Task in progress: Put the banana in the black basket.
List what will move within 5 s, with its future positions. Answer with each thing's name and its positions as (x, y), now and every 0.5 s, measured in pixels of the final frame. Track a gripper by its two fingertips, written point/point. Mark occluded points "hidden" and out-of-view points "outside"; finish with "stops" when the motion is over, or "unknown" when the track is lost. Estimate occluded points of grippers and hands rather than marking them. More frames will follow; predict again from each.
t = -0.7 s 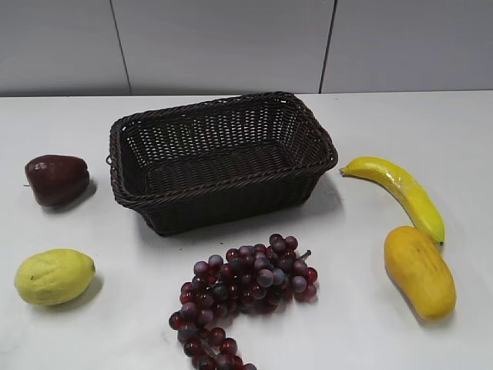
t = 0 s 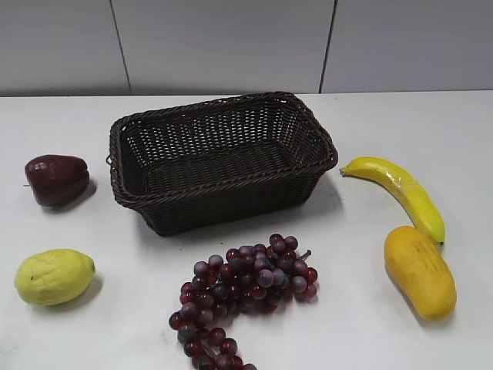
yellow banana: (403, 187) (403, 187) (403, 187) (403, 187) (403, 187) (403, 187) (404, 187) (407, 184) (404, 159) (379, 74) (304, 100)
robot's right gripper: outside outside outside outside (452, 98)/outside (413, 165)/(459, 160) (401, 190)/(440, 185) (406, 197)/(428, 194) (409, 180)/(430, 178) (381, 68)/(403, 68) (245, 80)/(263, 71)

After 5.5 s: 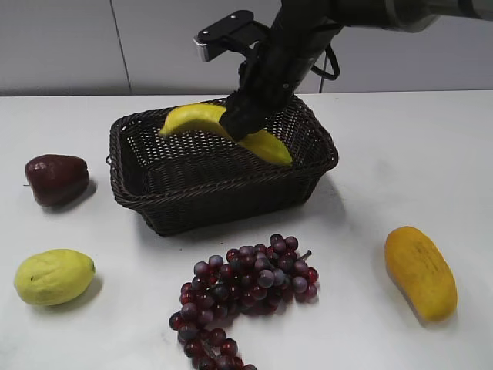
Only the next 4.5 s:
yellow banana: (226, 128) (223, 163) (226, 165) stops
robot's right gripper: (235, 135)/(253, 119) (236, 132)/(265, 108) (358, 25)/(404, 5) (472, 40)/outside outside outside outside stops

